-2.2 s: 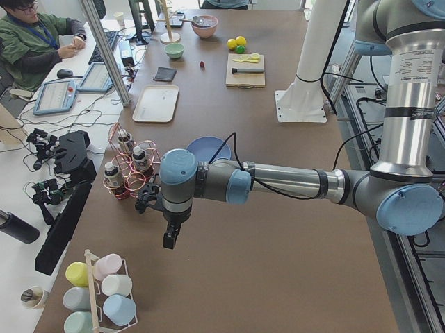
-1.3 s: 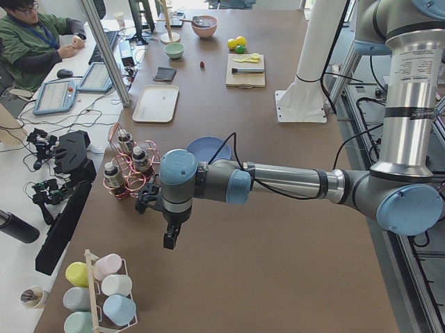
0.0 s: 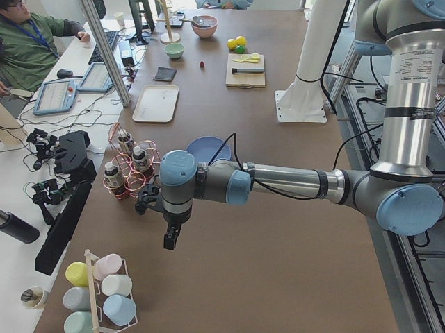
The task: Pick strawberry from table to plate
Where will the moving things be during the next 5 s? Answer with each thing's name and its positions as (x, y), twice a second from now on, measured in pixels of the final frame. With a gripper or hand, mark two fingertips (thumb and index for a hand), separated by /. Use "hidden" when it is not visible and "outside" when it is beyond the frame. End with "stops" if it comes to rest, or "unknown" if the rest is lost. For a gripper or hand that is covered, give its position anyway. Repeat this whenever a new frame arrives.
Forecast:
human hand on the left: (8, 89)/(10, 94) (11, 89)/(14, 95) (14, 89)/(17, 96) (16, 89)/(20, 97) (19, 90)/(23, 98) (22, 90)/(25, 99) (20, 90)/(24, 98) (19, 89)/(22, 98) stops
robot's left gripper: (172, 246)/(181, 220) (172, 246)/(181, 220) (172, 245)/(181, 220) (170, 240)/(180, 215) (162, 229)/(173, 205) (160, 219)/(172, 197) (160, 210)/(171, 189) (173, 191)/(180, 171) (186, 179)/(191, 161) (196, 176)/(200, 159) (197, 180)/(201, 164)
robot's right gripper: (219, 5)/(220, 0) (219, 5)/(220, 0) (220, 5)/(221, 0) (220, 5)/(221, 0) (219, 5)/(220, 0) (215, 6)/(216, 1) (209, 10)/(209, 5) (203, 16)/(202, 11) (198, 27)/(198, 22) (198, 32)/(198, 27) (197, 35)/(198, 31)

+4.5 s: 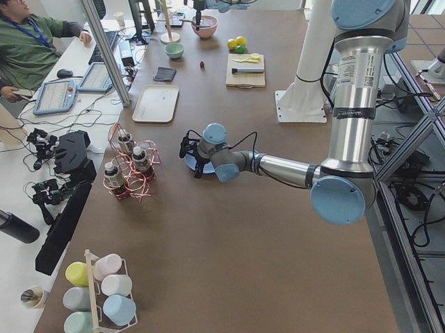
blue plate: (208, 154) (208, 154) (208, 154) (208, 152) (205, 137) (202, 121) (201, 108) (208, 103) (215, 99) (222, 97) (228, 96)
robot's left gripper: (196, 176)/(200, 159) (197, 180)/(201, 164) (201, 180)/(204, 165) (203, 176)/(205, 168) (203, 165)/(204, 163) (194, 142)/(194, 141) (198, 124)/(198, 123) (208, 116)/(208, 115) (223, 112)/(223, 111) (230, 110)/(229, 109) (230, 111)/(230, 110)
robot's right gripper: (198, 32)/(198, 27) (197, 35)/(198, 31) (197, 37)/(197, 33) (197, 38)/(197, 33) (197, 37)/(197, 33) (196, 38)/(196, 33) (194, 45)/(195, 40) (199, 57)/(199, 51) (203, 61)/(203, 55) (204, 63)/(204, 57) (204, 66)/(203, 59)

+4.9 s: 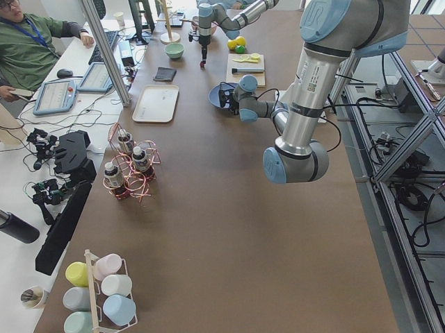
red strawberry: (202, 65) (202, 65) (202, 65) (202, 64) (201, 63) (202, 61) (204, 59) (212, 68) (220, 79) (228, 88) (229, 93)
robot's left gripper: (230, 111)/(230, 110) (230, 113)/(230, 112) (229, 118)/(228, 108) (229, 119)/(227, 104) (225, 118)/(224, 103) (205, 126)/(208, 111) (184, 145)/(194, 132) (170, 167)/(181, 152) (161, 204)/(173, 186) (168, 224)/(181, 203) (174, 231)/(187, 209)
robot's right gripper: (204, 66)/(203, 59) (204, 67)/(203, 60) (202, 68)/(202, 61) (201, 68)/(201, 62) (201, 67)/(201, 64) (199, 62)/(199, 60) (203, 60)/(203, 58) (210, 69)/(210, 66) (222, 84)/(222, 81) (229, 93)/(228, 90) (227, 99)/(226, 95)

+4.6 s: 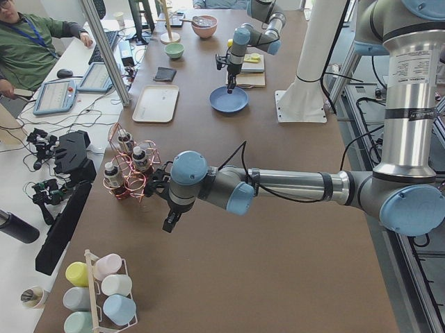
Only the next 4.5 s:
red strawberry: (229, 91) (228, 94) (227, 98) stops
robot's left gripper: (171, 228)/(184, 205) (174, 232)/(187, 209) (174, 231)/(186, 208) (173, 231)/(185, 208) (175, 234)/(187, 210) (177, 238)/(187, 214) (178, 243)/(187, 217) (183, 249)/(190, 223) stops
robot's right gripper: (229, 94)/(228, 91) (226, 101)/(225, 97) (225, 102)/(224, 99) (224, 100)/(223, 91) (216, 72)/(215, 62) (207, 31)/(207, 24) (210, 10)/(210, 4) (216, 3)/outside stops

